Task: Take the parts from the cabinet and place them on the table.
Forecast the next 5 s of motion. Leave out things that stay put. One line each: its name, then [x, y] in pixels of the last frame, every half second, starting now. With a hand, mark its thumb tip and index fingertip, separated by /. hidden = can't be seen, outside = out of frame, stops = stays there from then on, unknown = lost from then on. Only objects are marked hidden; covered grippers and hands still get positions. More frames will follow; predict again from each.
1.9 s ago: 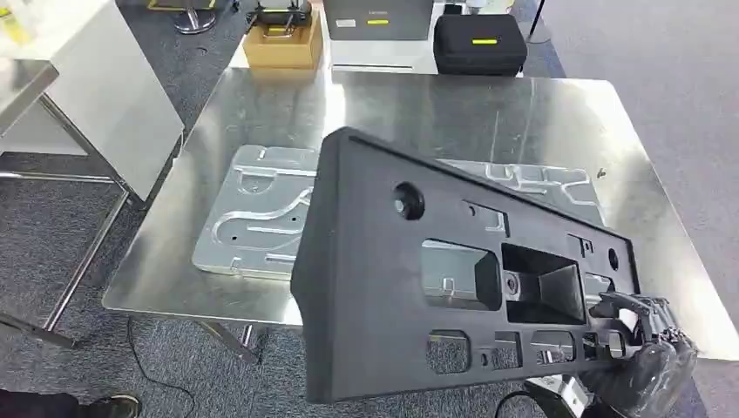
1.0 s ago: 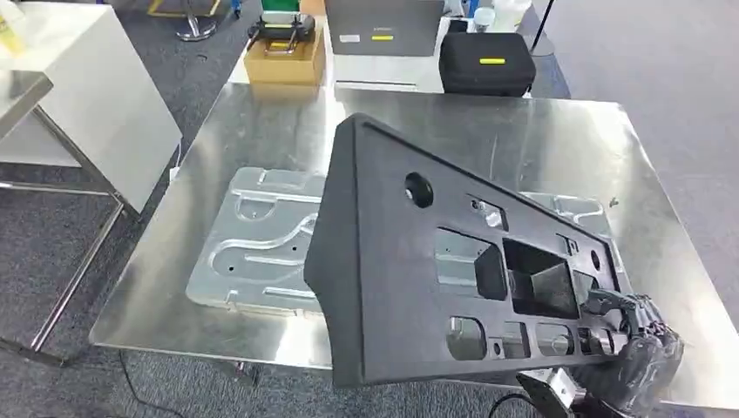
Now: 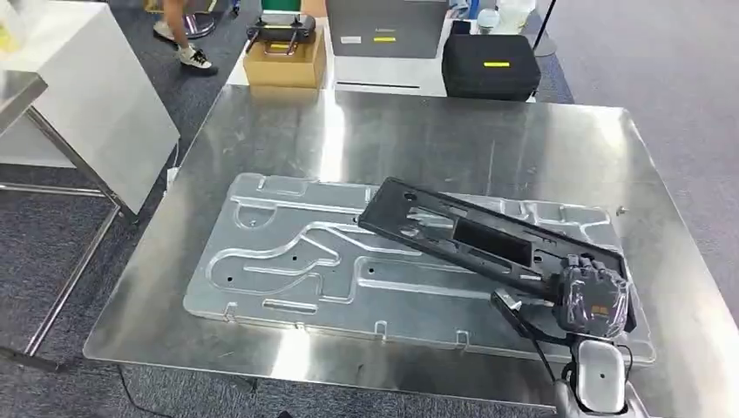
black plastic license plate bracket: [494, 244] [497, 248] [515, 253] [498, 249] [509, 253] [495, 246] [498, 236] [501, 226] [503, 215] [491, 197] [493, 179]
right robot hand: [553, 294]/[569, 256] [552, 303]/[576, 234] [531, 319]/[568, 261] [540, 335]/[612, 269] [584, 350]/[677, 278] [602, 360]/[695, 288] [602, 363]/[692, 292] [602, 365]/[689, 297] [603, 370]/[689, 303] stops

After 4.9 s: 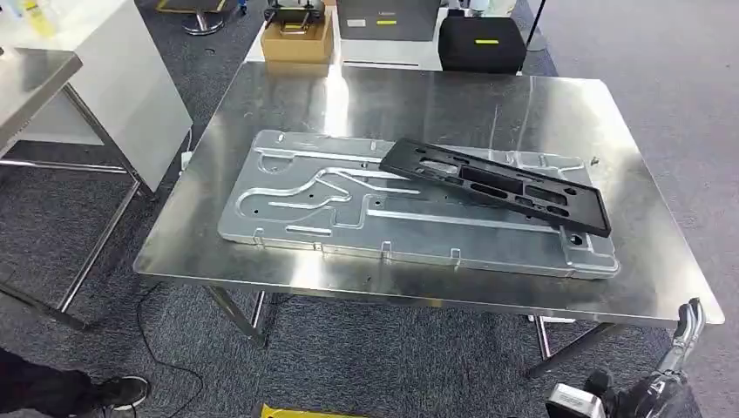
black plastic license plate bracket: [497, 184] [478, 161] [486, 147] [473, 126] [477, 109] [475, 92] [470, 75] [464, 61] [457, 51] [450, 42] [440, 35]
right robot hand: [600, 372]/[685, 305] [600, 370]/[685, 303] [599, 368]/[684, 304] [599, 367]/[684, 303] [600, 366]/[682, 303] [605, 368]/[683, 307] [612, 372]/[685, 312] [617, 375]/[686, 316] [618, 378]/[687, 317] [619, 381]/[689, 318] [623, 384]/[692, 322]
human hand on the left: outside outside [8, 267]/[24, 257] [16, 247]/[32, 242] [37, 218]/[50, 214] [53, 194]/[65, 190] [67, 173]/[78, 169] [77, 157]/[87, 153] [82, 147]/[92, 144] [86, 137]/[97, 134] [81, 133]/[92, 130]

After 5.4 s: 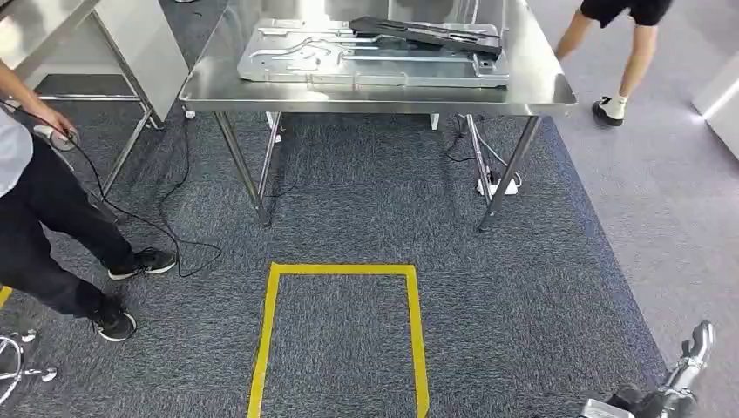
black plastic license plate bracket: [427, 33] [389, 30] [352, 27] [290, 32] [232, 37] [148, 60] hidden hidden hidden hidden hidden
right robot hand: [629, 387]/[697, 328] [655, 401]/[716, 370] outside outside outside outside outside outside outside outside outside
human hand on the left: [66, 135]/[76, 134] [31, 156]/[40, 152] outside outside outside outside outside outside outside outside outside

